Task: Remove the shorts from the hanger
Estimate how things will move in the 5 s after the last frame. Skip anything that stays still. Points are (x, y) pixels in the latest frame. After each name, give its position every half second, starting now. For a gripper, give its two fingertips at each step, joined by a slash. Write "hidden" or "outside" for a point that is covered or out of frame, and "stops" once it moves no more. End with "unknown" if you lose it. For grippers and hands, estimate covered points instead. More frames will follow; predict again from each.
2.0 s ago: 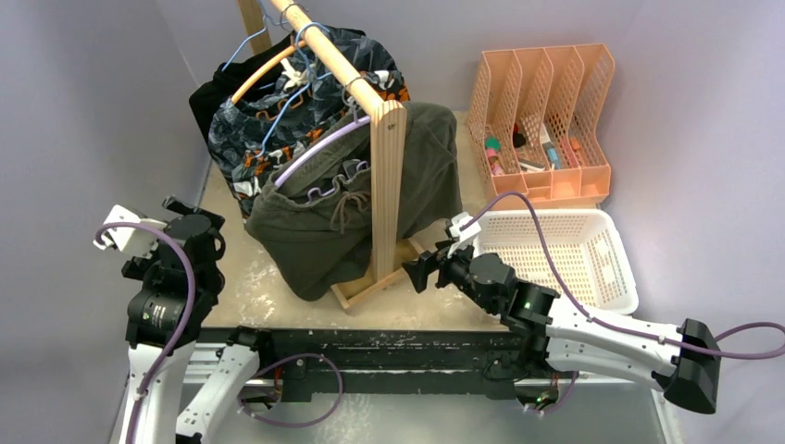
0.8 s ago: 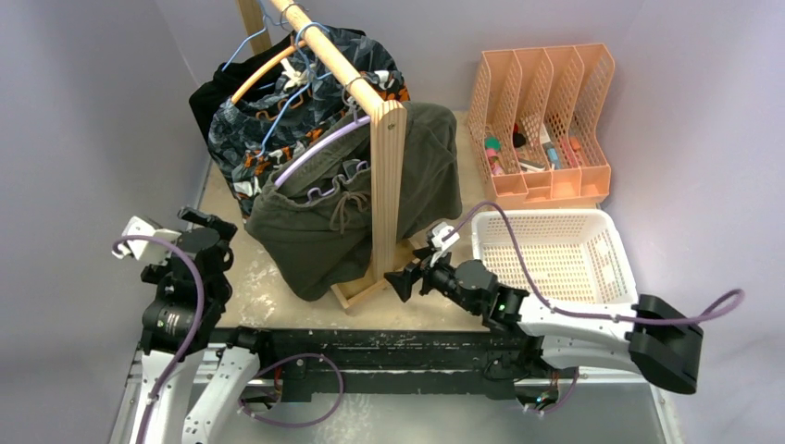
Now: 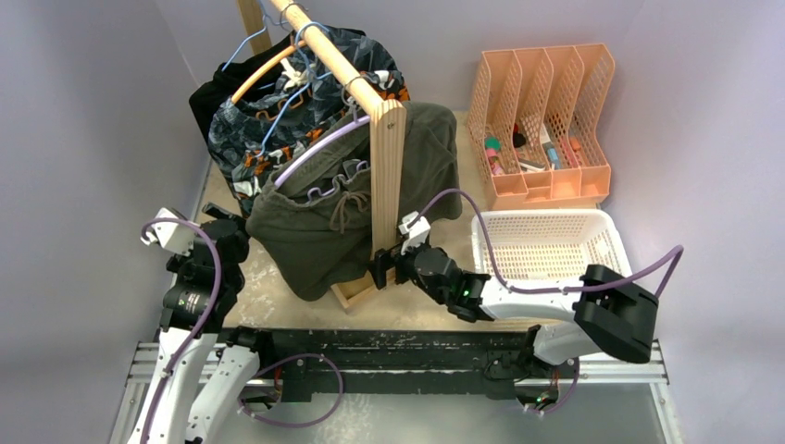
wooden clothes rack: (334, 153) (343, 133) (343, 118) (343, 118) (343, 117) (343, 116) (342, 113) (338, 105) (334, 98) stops
black shorts: (251, 104) (239, 108) (251, 113) (250, 114) (248, 113) (248, 114) (248, 114) (263, 117) (277, 119) stops
dark grey patterned shorts: (288, 110) (285, 116) (298, 110) (295, 110) (294, 110) (294, 110) (296, 109) (306, 105) (316, 101) stops
orange camouflage shorts: (313, 141) (324, 139) (340, 135) (339, 135) (339, 135) (339, 134) (340, 131) (352, 123) (364, 115) stops
olive green shorts: (355, 196) (385, 162) (400, 147) (397, 147) (397, 147) (397, 146) (399, 142) (406, 123) (413, 104) stops
robot's left gripper: (213, 252)/(237, 217) (225, 246)/(248, 213) (242, 243)/(266, 213) (245, 236)/(272, 208) (211, 234)/(243, 203) (194, 250)/(224, 216) (196, 250)/(227, 217) (205, 248)/(236, 216) (220, 242)/(254, 216) (221, 193)/(258, 169) (224, 125)/(263, 105)
robot's right gripper: (368, 260)/(398, 244) (409, 220)/(441, 210) (428, 198)/(461, 194) (435, 213)/(462, 207) (409, 253)/(425, 241) (382, 260)/(398, 247) (385, 254)/(407, 248) (416, 208)/(439, 207) (426, 194)/(449, 195) (429, 163)/(456, 160) (441, 187)/(469, 179)

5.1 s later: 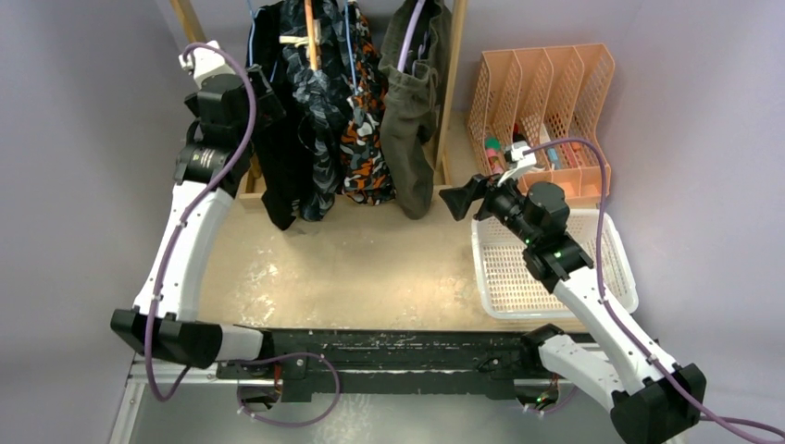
black shorts: (277, 119) (278, 119) (280, 119) (278, 118) (264, 118) (254, 147) (260, 201) (274, 236) (287, 249) (300, 261) (305, 262)
light blue wire hanger: (260, 40) (261, 40) (262, 38) (255, 36) (227, 36) (208, 73) (216, 132) (243, 173) (268, 198) (293, 222) (302, 216)
robot's left gripper: (231, 115)/(269, 98) (249, 97)/(276, 89) (255, 81)/(269, 79) (260, 81)/(262, 81) (234, 66)/(237, 66) (223, 120)/(226, 119) (230, 190)/(233, 189) (256, 219)/(258, 218) (289, 257)/(291, 256) (304, 271)/(306, 270) (307, 263)/(309, 263)
robot's right gripper: (442, 190)/(469, 181) (441, 195)/(468, 188) (439, 201)/(467, 193) (440, 200)/(467, 191) (438, 200)/(465, 193) (438, 199)/(465, 193) (437, 200)/(462, 198) (434, 204)/(457, 203) (433, 208)/(457, 211) (432, 208)/(455, 211) (422, 212)/(442, 210)

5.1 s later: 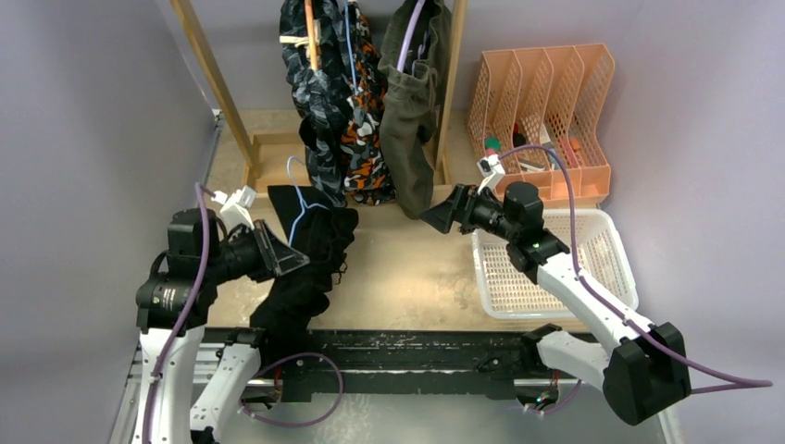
black shorts: (305, 262) (307, 239) (312, 253) (314, 253) (321, 256) (339, 266) (357, 264) (363, 261) stops
light blue wire hanger: (303, 215) (309, 166) (322, 193) (325, 200) (337, 203) (374, 212) (390, 204) (400, 197) (402, 198) (404, 202) (407, 203)
robot's left gripper: (307, 258)/(308, 258) (305, 211)/(307, 211) (311, 243)/(312, 244) (313, 252)/(314, 253) (311, 248)/(317, 252) (307, 201)/(326, 209) (285, 169)/(304, 169) (342, 206)/(363, 204) (339, 198)/(360, 195) (341, 207)/(353, 207) (343, 205)/(356, 205)
robot's right gripper: (421, 213)/(441, 210) (419, 208)/(437, 198) (374, 197)/(385, 171) (313, 181)/(327, 155) (318, 181)/(318, 181) (367, 174)/(368, 173) (390, 164)/(391, 163) (401, 157)/(402, 156) (401, 159)/(402, 159) (404, 162)/(405, 162) (410, 167)/(411, 167)

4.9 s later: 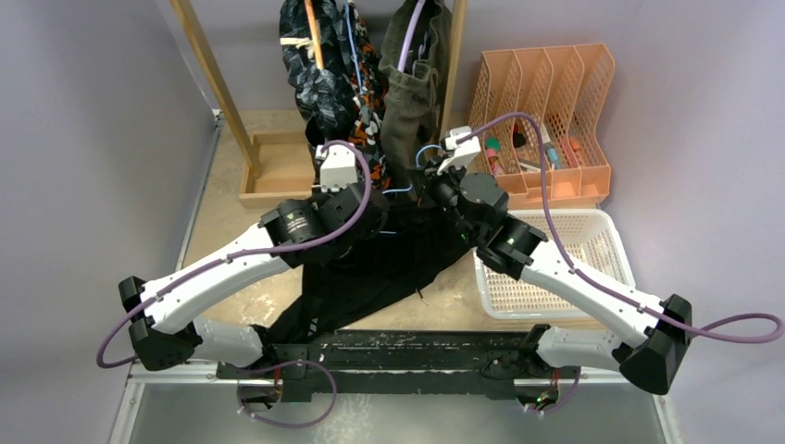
black shorts: (369, 262) (369, 264) (366, 263) (367, 266) (368, 267) (367, 266) (365, 263) (364, 262) (367, 265) (372, 272) (377, 279)
light blue wire hanger: (407, 202) (407, 204) (400, 208) (394, 218) (394, 221) (392, 221) (391, 220) (391, 219) (389, 213) (386, 216) (382, 225)
robot's left gripper: (339, 206)/(354, 205) (343, 205)/(345, 205) (316, 196)/(318, 195) (288, 214)/(290, 213) (290, 226)/(292, 225) (284, 218)/(286, 218) (288, 205)/(289, 204) (284, 206)/(286, 205) (304, 217)/(306, 217) (295, 224)/(321, 224) (292, 201)/(324, 209)
robot's right gripper: (410, 167)/(410, 167) (409, 170)/(409, 169) (407, 176)/(407, 176) (402, 188)/(402, 188) (405, 191)/(405, 191) (406, 190)/(407, 190) (409, 196)/(409, 196) (412, 197)/(412, 197) (414, 194)/(414, 194) (413, 184)/(413, 184) (395, 199)/(395, 199)

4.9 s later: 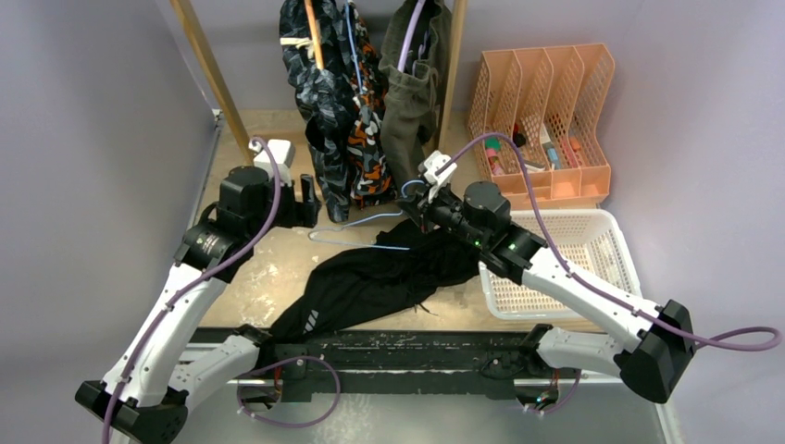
light blue wire hanger: (383, 226) (377, 222) (381, 218) (378, 215) (361, 211) (357, 209) (340, 212) (303, 227) (267, 192) (246, 142) (247, 91)
robot's left gripper: (286, 198)/(319, 203) (310, 229)/(336, 243) (329, 243)/(333, 245) (334, 247)/(335, 247) (318, 249)/(320, 250) (320, 250)/(321, 251) (303, 255)/(305, 255) (269, 268)/(271, 268) (245, 238)/(247, 238) (236, 191)/(238, 191) (242, 142)/(244, 142)
robot's right gripper: (398, 198)/(398, 198) (381, 193)/(381, 193) (392, 186)/(392, 186) (394, 184)/(398, 178) (408, 183)/(434, 172) (415, 202)/(440, 201) (414, 196)/(439, 195) (416, 196)/(442, 196) (422, 197)/(448, 196) (423, 202)/(450, 201) (419, 204)/(448, 201)

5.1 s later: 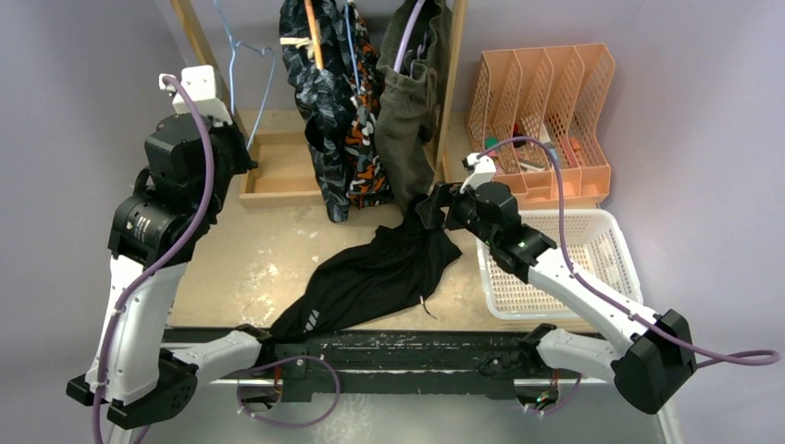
black shorts: (374, 277) (374, 277) (374, 277) (374, 277) (374, 277) (374, 277) (370, 278) (366, 278) (362, 278) (384, 270) (407, 262)
light blue wire hanger: (248, 81) (245, 57) (255, 45) (250, 44) (245, 49) (241, 53) (243, 52) (246, 52) (248, 52) (244, 53) (242, 54)
robot's left gripper: (239, 134)/(241, 134) (242, 113)/(245, 113) (257, 94)/(259, 94) (238, 99)/(240, 98) (236, 117)/(250, 116) (219, 154)/(257, 149) (217, 202)/(252, 189) (228, 224)/(260, 209) (234, 224)/(265, 209) (243, 237)/(273, 223) (243, 236)/(272, 221)
robot's right gripper: (418, 205)/(448, 201) (415, 209)/(445, 204) (415, 209)/(444, 203) (414, 212)/(443, 206) (412, 215)/(441, 208) (408, 229)/(436, 220) (406, 238)/(434, 229) (388, 256)/(419, 246) (390, 256)/(413, 251) (421, 229)/(422, 228) (420, 230)/(421, 229)

